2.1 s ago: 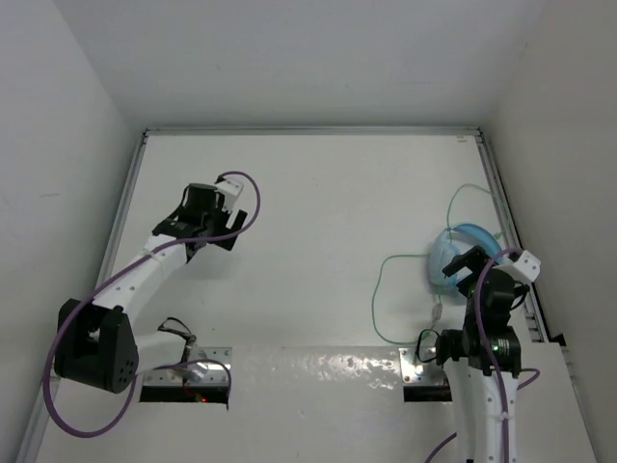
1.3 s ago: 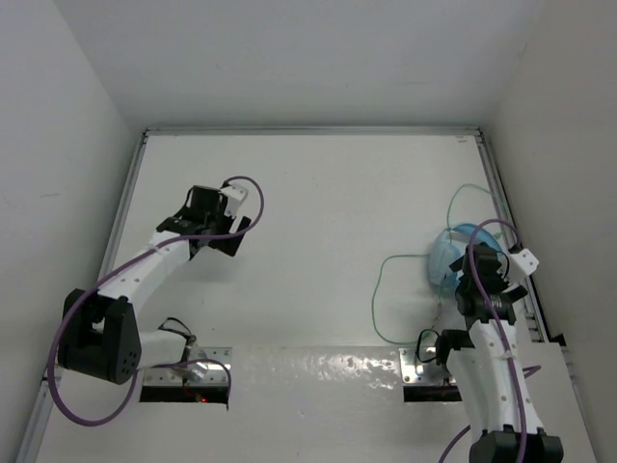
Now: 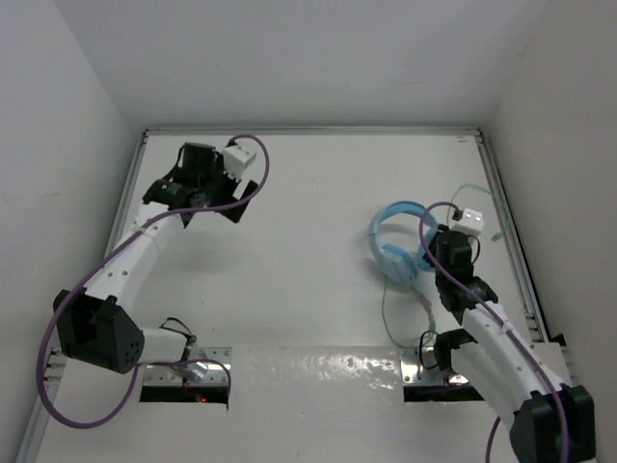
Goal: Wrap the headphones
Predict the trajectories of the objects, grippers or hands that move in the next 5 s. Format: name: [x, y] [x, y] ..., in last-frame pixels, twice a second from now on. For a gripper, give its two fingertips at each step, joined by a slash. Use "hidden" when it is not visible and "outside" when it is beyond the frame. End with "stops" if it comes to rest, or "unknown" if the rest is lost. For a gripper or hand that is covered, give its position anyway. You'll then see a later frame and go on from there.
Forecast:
light blue headphones with green cable: [404, 244] [321, 232] [303, 234] [272, 212] [225, 150] [215, 114] [223, 135] [229, 142] [210, 122] [183, 97] [214, 125]
robot's left gripper: [216, 188]/[244, 207] [267, 190]/[289, 213] [272, 218]/[277, 223] [255, 208]/[257, 209] [187, 156]/[189, 156] [177, 105]/[179, 104] [186, 124]/[188, 123] [195, 154]/[197, 153] [206, 165]/[208, 164] [170, 121]/[171, 119] [186, 135]/[188, 134]
robot's right gripper: [434, 242]/[445, 245] [350, 218]/[361, 216] [337, 217]/[347, 214] [307, 190]/[342, 172] [334, 220]/[360, 196] [358, 234]/[375, 212] [371, 221]/[371, 221] [297, 194]/[297, 194] [300, 150]/[300, 150] [357, 217]/[357, 217] [217, 255]/[217, 255]

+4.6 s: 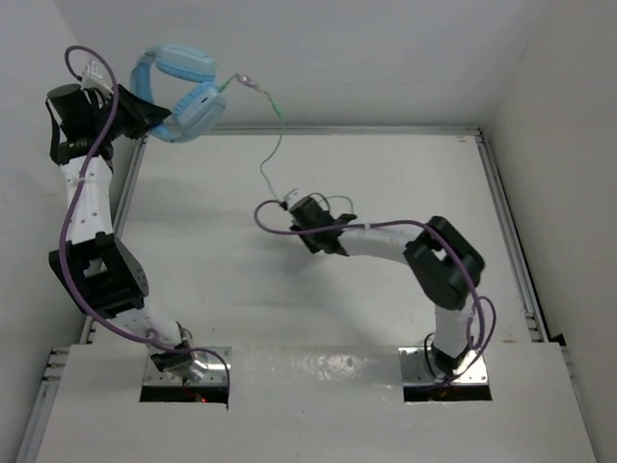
light blue headphones with green cable: [179, 93] [229, 138] [275, 184] [284, 197] [256, 159] [256, 148] [253, 137] [247, 127] [245, 125] [255, 141] [266, 159]
robot's left gripper: [166, 113]/[168, 112] [208, 150]/[210, 149] [248, 182]/[250, 182] [252, 191]/[254, 191] [228, 177]/[230, 176] [233, 165]/[235, 164] [226, 154]/[227, 153] [215, 138]/[217, 137] [212, 135]/[215, 134] [218, 139]/[220, 138] [230, 162]/[232, 162]
robot's right gripper: [313, 238]/[313, 238] [200, 261]/[200, 261] [230, 168]/[230, 168] [238, 148]/[238, 148] [240, 234]/[240, 234] [240, 260]/[257, 236] [298, 282]/[318, 256] [346, 276]/[375, 258] [344, 181]/[371, 173] [323, 187]/[329, 185] [294, 155]/[294, 155]

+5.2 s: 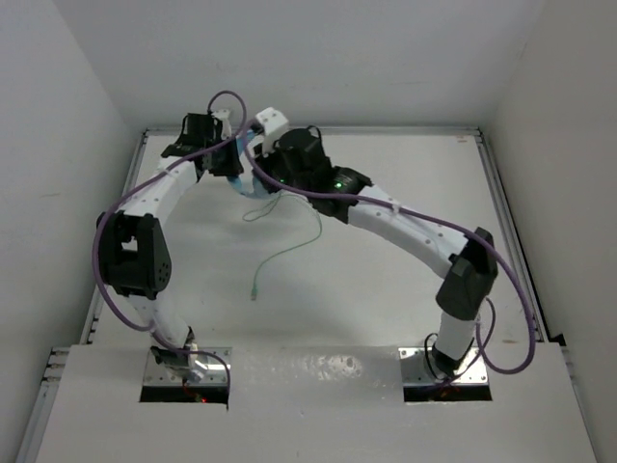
light blue headphones with green cable: [270, 165] [277, 169] [270, 160] [262, 136] [260, 127] [257, 120] [260, 134] [282, 215] [278, 222] [279, 223] [292, 239]
robot's left gripper: [237, 169]/[239, 169] [251, 178]/[253, 177] [246, 167]/[248, 166] [242, 161]/[244, 159] [239, 149]/[240, 148] [236, 140]/[237, 139] [238, 148]/[239, 147] [257, 210]/[259, 211] [247, 205]/[249, 206] [246, 205]/[248, 206] [266, 211]/[268, 213]
robot's right gripper: [256, 168]/[257, 167] [231, 179]/[247, 176] [238, 163]/[271, 157] [221, 185]/[251, 165] [322, 234]/[331, 227] [317, 209]/[330, 206] [332, 187]/[332, 187] [367, 105]/[367, 105] [382, 110]/[382, 110] [391, 112]/[391, 112] [386, 90]/[386, 90]

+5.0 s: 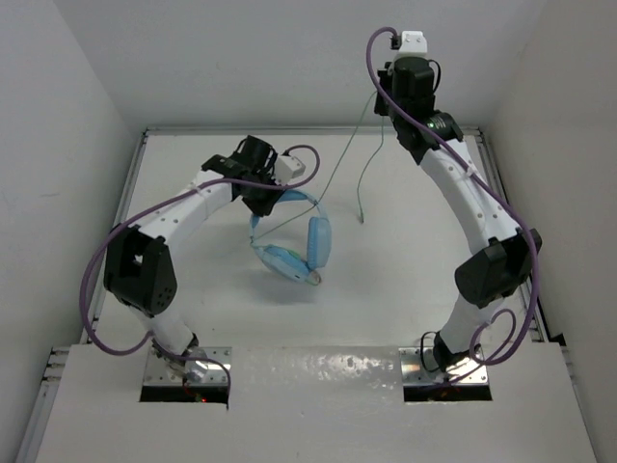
light blue headphones with green cable: [293, 239] [297, 227] [294, 176] [288, 140] [287, 124] [286, 115] [291, 116] [296, 112] [290, 135] [291, 199] [294, 208]
robot's left gripper: [266, 211]/[268, 212] [262, 206]/[264, 207] [263, 164]/[265, 165] [254, 140]/[256, 140] [250, 127]/[252, 127] [248, 116]/[250, 116] [255, 118]/[257, 118] [265, 119]/[267, 118] [261, 132]/[263, 133] [262, 174]/[263, 176] [260, 165]/[262, 167]
robot's right gripper: [387, 89]/[387, 89] [384, 100]/[384, 100] [301, 151]/[301, 151] [265, 194]/[265, 194] [271, 218]/[278, 214] [274, 226]/[288, 220] [286, 232]/[286, 232] [257, 222]/[257, 222] [306, 198]/[306, 198] [329, 168]/[329, 168] [339, 181]/[339, 181]

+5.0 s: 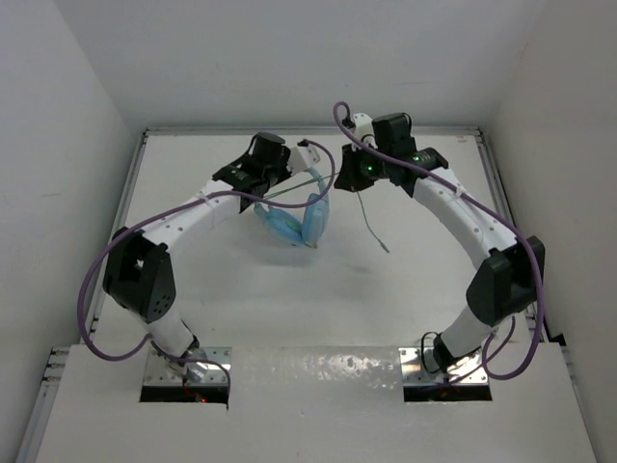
light blue headphones with green cable: [294, 208] [292, 205] [285, 191] [292, 172] [292, 159] [291, 154] [291, 146] [272, 139] [227, 135] [170, 142] [175, 149]
robot's left gripper: [261, 165]/[262, 167] [264, 164]/[266, 166] [253, 162]/[255, 164] [263, 163]/[265, 164] [262, 161]/[264, 161] [257, 161]/[259, 160] [259, 154]/[261, 154] [239, 147]/[241, 147] [191, 149]/[193, 148] [145, 167]/[146, 165] [151, 176]/[159, 166]
robot's right gripper: [339, 182]/[339, 182] [305, 189]/[305, 189] [292, 173]/[292, 173] [261, 170]/[261, 170] [252, 188]/[252, 188] [259, 208]/[259, 208] [251, 217]/[271, 208] [270, 246]/[295, 229] [296, 250]/[323, 231] [322, 243]/[352, 226] [327, 246]/[358, 229]

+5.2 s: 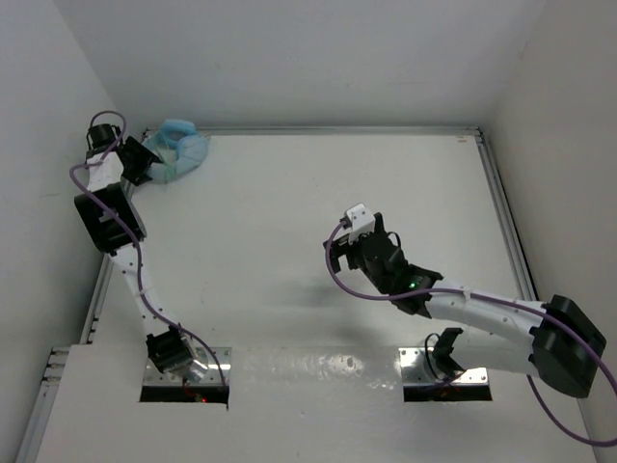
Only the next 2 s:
robot's left gripper: [150, 176]/[159, 163] [132, 173]/[147, 157] [118, 205]/[146, 199] [125, 286]/[157, 289] [118, 285]/[150, 285]
robot's right gripper: [328, 245]/[359, 229] [331, 247]/[361, 231] [379, 246]/[416, 243] [401, 269]/[437, 273] [406, 271]/[441, 277]

